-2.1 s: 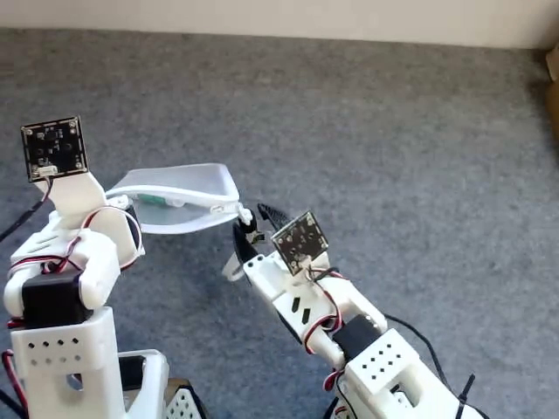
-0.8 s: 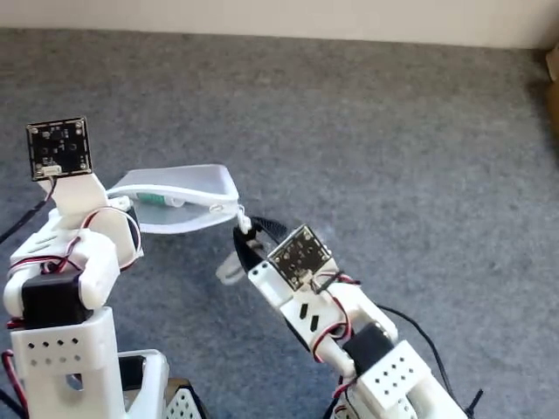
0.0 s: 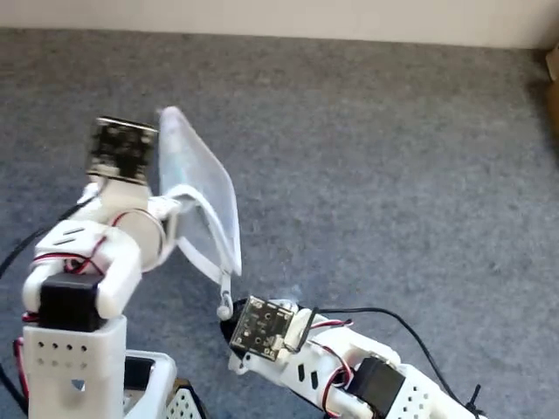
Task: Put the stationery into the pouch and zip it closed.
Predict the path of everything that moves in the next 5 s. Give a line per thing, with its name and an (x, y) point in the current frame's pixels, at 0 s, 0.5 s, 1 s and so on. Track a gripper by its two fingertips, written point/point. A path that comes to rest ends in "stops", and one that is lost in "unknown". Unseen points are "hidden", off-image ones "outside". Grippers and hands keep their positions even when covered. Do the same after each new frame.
clear zipper pouch: (199, 196) (242, 208) (270, 240) (281, 230) (295, 225) (307, 215) (317, 206) (317, 206) (315, 202) (312, 195) (313, 195)
green glue stick: (176, 164) (237, 184) (304, 246) (300, 234) (308, 214) (315, 204) (321, 196) (321, 196) (317, 193) (312, 187) (312, 187)
left gripper: (162, 192)/(183, 204) (204, 188)/(247, 220) (218, 182)/(285, 217) (201, 179)/(265, 211) (203, 198)/(248, 240) (237, 211)/(271, 257) (267, 221)/(292, 268) (278, 216)/(302, 258) (286, 216)/(303, 243) (292, 217)/(298, 226) (293, 218)/(299, 226)
right gripper: (222, 321)/(232, 306) (220, 330)/(229, 316) (218, 335)/(227, 321) (237, 312)/(250, 299) (263, 284)/(280, 270) (285, 268)/(303, 253) (303, 255)/(321, 240) (302, 255)/(321, 240) (302, 255)/(321, 240) (302, 254)/(321, 239) (320, 228)/(339, 220)

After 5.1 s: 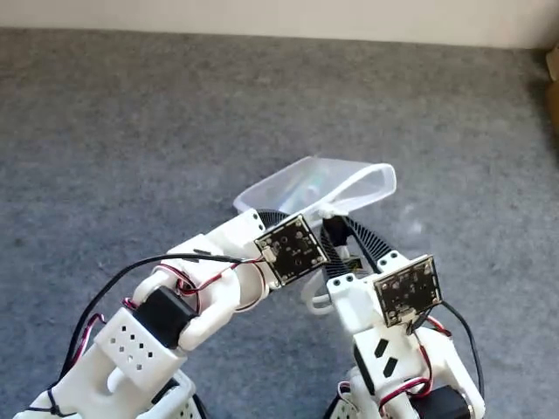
clear zipper pouch: (313, 195) (313, 194) (313, 194) (309, 195) (305, 196) (294, 193) (256, 171) (218, 148) (221, 177) (226, 214) (231, 244)
green glue stick: (312, 187) (312, 187) (312, 187) hidden hidden hidden hidden hidden hidden (221, 197) (231, 222)
left gripper: (293, 218)/(300, 226) (293, 217)/(300, 225) (293, 217)/(300, 225) (283, 218)/(289, 226) (273, 218)/(279, 226) (257, 214)/(264, 223) (220, 193)/(228, 201) (183, 172)/(192, 179) (205, 194)/(213, 201) (213, 216)/(237, 234) (199, 230)/(233, 256)
right gripper: (324, 223)/(343, 216) (347, 204)/(365, 198) (359, 200)/(378, 195) (382, 193)/(398, 190) (405, 187)/(417, 186) (422, 183)/(434, 184) (417, 191)/(444, 191) (411, 198)/(454, 197) (411, 198)/(454, 197) (411, 198)/(454, 197) (411, 198)/(444, 198)

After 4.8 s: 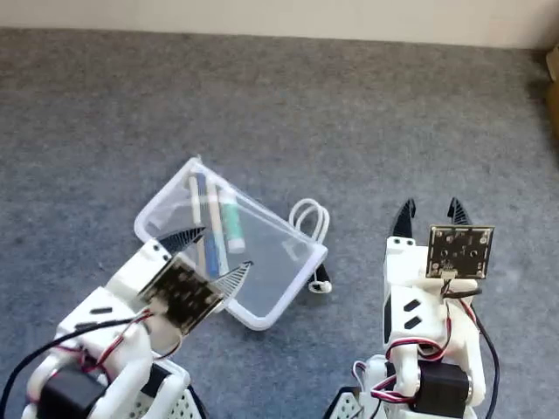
left gripper: (206, 228)/(252, 263) (189, 232)/(204, 245) (174, 237)/(178, 240) (159, 238)/(164, 240) (142, 234)/(148, 236) (145, 237)/(150, 239) (150, 255)/(156, 257) (155, 269)/(160, 271) stops
right gripper: (411, 198)/(454, 197) (411, 199)/(429, 198) (407, 213)/(414, 212) (392, 237)/(400, 236) (369, 263)/(376, 262) (356, 292)/(363, 292) stops

